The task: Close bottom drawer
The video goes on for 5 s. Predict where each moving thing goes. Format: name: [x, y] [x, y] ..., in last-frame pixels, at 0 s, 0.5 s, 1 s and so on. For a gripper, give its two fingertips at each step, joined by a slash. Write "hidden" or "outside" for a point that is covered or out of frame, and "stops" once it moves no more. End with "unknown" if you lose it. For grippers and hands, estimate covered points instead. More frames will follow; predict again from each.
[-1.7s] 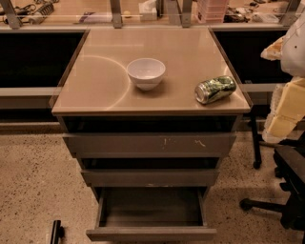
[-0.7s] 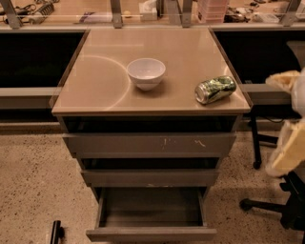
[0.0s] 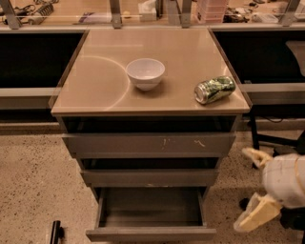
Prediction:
white robot gripper with yellow fingers: [243, 151]/[237, 228] [229, 176]/[223, 234] [216, 201]/[209, 240] [205, 222]/[201, 239] [203, 228]/[203, 232] [204, 224]/[203, 227] [203, 220]/[203, 224] [202, 219]/[202, 222] [200, 221]/[200, 224] [196, 226]/[196, 229] [194, 229]/[195, 233]

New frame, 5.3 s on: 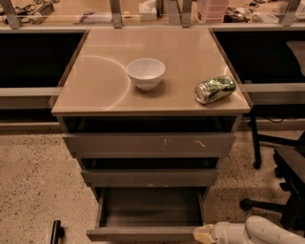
gray bottom drawer: [151, 213] [151, 213] [151, 213] [151, 209] [151, 204] [151, 199] [151, 195] [151, 193] stops
white robot gripper with yellow fingers: [193, 231]/[193, 234] [191, 234]/[192, 237] [190, 238]/[190, 241] [189, 233]/[189, 235] [188, 224]/[189, 227] [188, 215]/[189, 217] [186, 208]/[187, 211] [186, 205]/[187, 208] [186, 204]/[187, 206] [187, 203]/[187, 206] [188, 209]/[188, 212]

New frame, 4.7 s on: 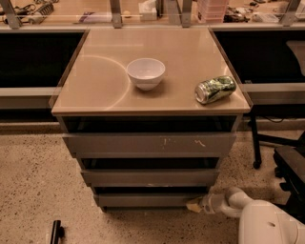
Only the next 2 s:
white robot gripper with yellow fingers: [187, 203]/[187, 206] [188, 211]/[188, 214] [188, 214]/[189, 217] [191, 213]/[188, 219] [199, 208]/[184, 225]

